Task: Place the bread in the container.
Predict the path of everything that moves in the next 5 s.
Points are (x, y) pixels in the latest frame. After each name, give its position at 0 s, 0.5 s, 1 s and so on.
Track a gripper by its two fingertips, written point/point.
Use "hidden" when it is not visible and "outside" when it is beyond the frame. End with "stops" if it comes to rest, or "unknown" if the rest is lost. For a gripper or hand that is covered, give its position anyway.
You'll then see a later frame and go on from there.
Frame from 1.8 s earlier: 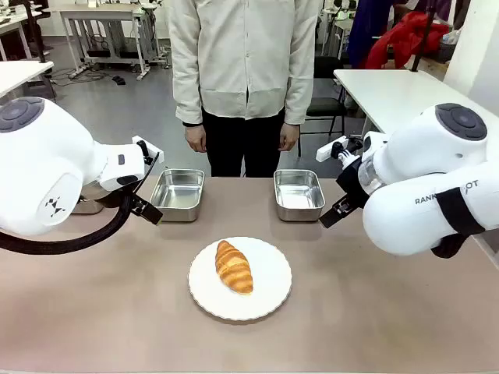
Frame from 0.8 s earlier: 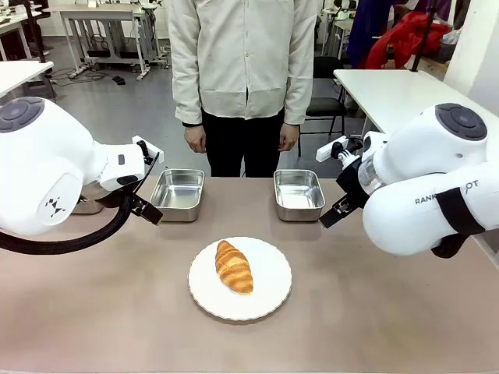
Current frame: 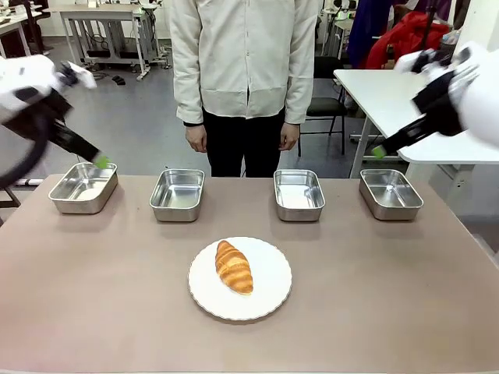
robot's left gripper: (101, 165)/(80, 151) (45, 152)/(39, 136) (47, 154)/(39, 137) (12, 126)/(7, 115) outside outside (4, 105)/outside stops
robot's right gripper: (407, 140)/(379, 152) (457, 132)/(435, 142) (451, 130)/(428, 141) (479, 112)/(461, 119) (486, 105)/(474, 108) stops

